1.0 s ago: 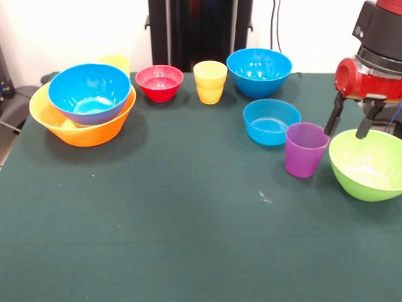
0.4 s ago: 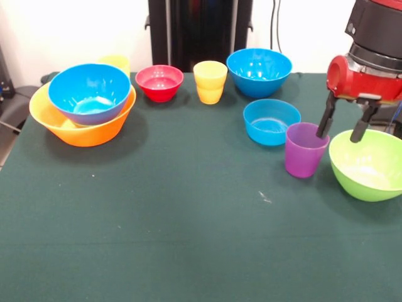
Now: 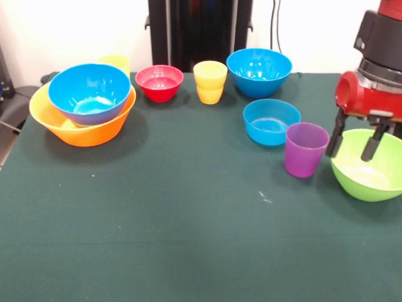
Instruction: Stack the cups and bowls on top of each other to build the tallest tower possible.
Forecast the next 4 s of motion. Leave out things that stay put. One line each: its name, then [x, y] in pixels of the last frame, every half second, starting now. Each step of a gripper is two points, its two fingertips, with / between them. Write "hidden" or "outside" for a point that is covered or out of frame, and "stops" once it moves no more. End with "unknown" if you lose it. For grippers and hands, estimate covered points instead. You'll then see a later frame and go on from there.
robot gripper: [330, 155]/[366, 159] [337, 180]/[372, 183] [335, 189]/[368, 193] [336, 188]/[369, 192] [337, 173]/[372, 177] [339, 148]/[375, 153] [342, 140]/[378, 145] [348, 143]/[383, 148] [353, 147]/[388, 151]

